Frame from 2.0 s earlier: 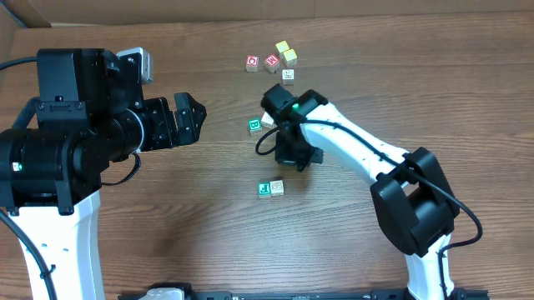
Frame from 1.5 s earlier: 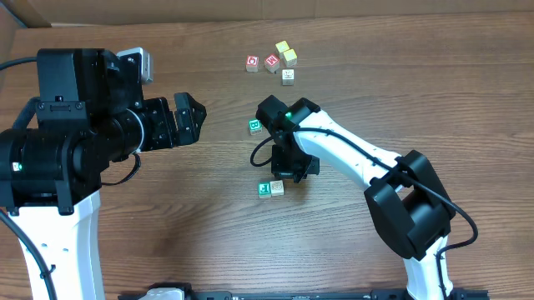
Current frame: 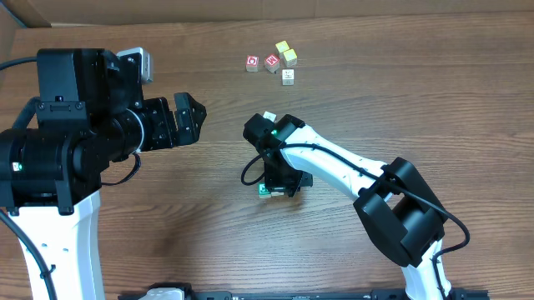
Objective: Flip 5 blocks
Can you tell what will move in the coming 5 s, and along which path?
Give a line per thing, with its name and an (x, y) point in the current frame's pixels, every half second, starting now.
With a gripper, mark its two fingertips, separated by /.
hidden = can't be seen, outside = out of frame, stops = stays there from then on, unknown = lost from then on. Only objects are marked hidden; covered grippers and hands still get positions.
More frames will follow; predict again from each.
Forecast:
robot's right gripper: (289, 189)/(289, 189) (286, 192)/(286, 192) (293, 185)/(294, 185) (282, 112)/(306, 113) (283, 126)/(302, 117) (284, 127)/(294, 121) (284, 134)/(298, 126) stops

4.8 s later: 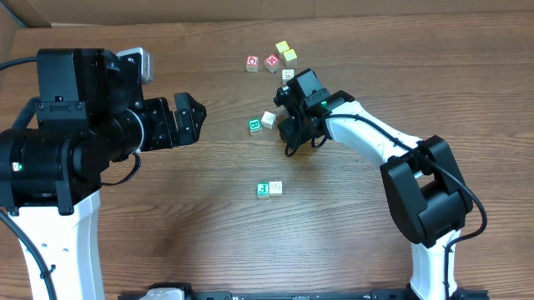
yellow-faced block: hidden hidden hidden hidden hidden (295, 133) (313, 169) (304, 176) (294, 184) (288, 189) (287, 189)
robot's right gripper: (282, 137)/(297, 128) (283, 137)/(297, 128) (283, 136)/(298, 128) (284, 136)/(298, 128) (286, 138)/(296, 132) (295, 132)/(305, 130) (308, 173)/(320, 173) (297, 183)/(320, 183) (307, 183)/(307, 183) (307, 188)/(307, 188) (297, 192)/(297, 193)

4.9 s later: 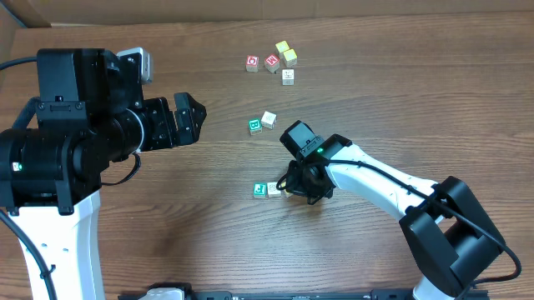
robot's right gripper: (299, 191)/(299, 191) (294, 193)/(294, 193) (279, 168)/(279, 168) (238, 199)/(242, 198) (247, 194)/(248, 193) (251, 193)/(252, 193) (228, 159)/(248, 152) (269, 100)/(294, 99) (249, 119)/(275, 121) (255, 115)/(279, 118) (259, 112)/(279, 118)

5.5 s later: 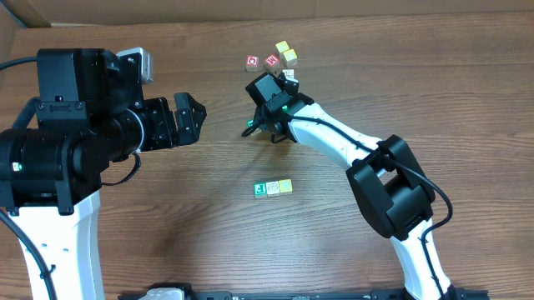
robot's right gripper: (269, 118)/(278, 120) (280, 121)/(288, 123) (265, 119)/(301, 125) (276, 126)/(303, 131) (286, 128)/(297, 128) (239, 141)/(247, 140) (229, 187)/(239, 185) (220, 187)/(236, 183) (208, 202)/(210, 202) (233, 198)/(235, 198) (234, 196)/(235, 195)

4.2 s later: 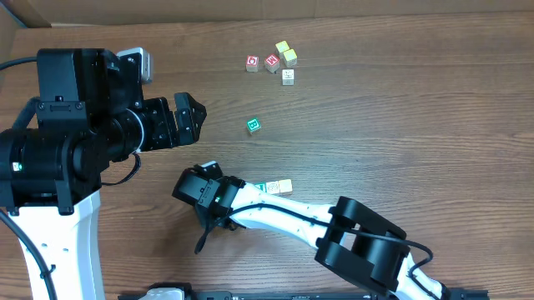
green letter block: (260, 191) hidden hidden hidden (260, 191) (260, 191) hidden hidden hidden (269, 190) (274, 188)
white picture block: (273, 189) hidden hidden hidden (273, 189) (273, 189) hidden hidden hidden hidden (286, 189)
white wooden block: hidden hidden (245, 193) (245, 192) (245, 192) (246, 193) hidden hidden hidden (256, 190) (261, 187)
robot's right gripper: (219, 207)/(220, 207) (237, 198)/(238, 197) (226, 185)/(227, 185) (244, 166)/(244, 166) (246, 179)/(246, 179) (239, 179)/(239, 179) (232, 196)/(232, 196) (235, 188)/(235, 188) (240, 186)/(240, 186) (251, 180)/(251, 180) (236, 168)/(237, 168)

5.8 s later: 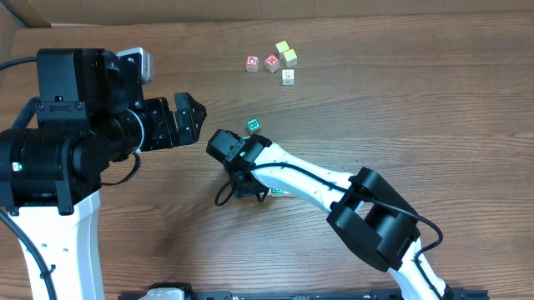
robot's left gripper: (145, 121)/(196, 111) (145, 121)/(196, 111) (145, 121)/(196, 111) (145, 121)/(196, 111) (145, 121)/(196, 111) (145, 121)/(196, 111) (145, 121)/(196, 111) (145, 121)/(196, 111) (145, 121)/(196, 111) (145, 121)/(196, 111) (148, 84)/(198, 77)
robot's right gripper: (254, 185)/(254, 185) (243, 177)/(245, 176) (310, 156)/(310, 156) (326, 177)/(326, 177) (317, 180)/(317, 180) (318, 185)/(318, 185) (315, 190)/(315, 190) (311, 190)/(311, 190) (319, 187)/(319, 187) (346, 112)/(384, 124) (366, 107)/(403, 122)

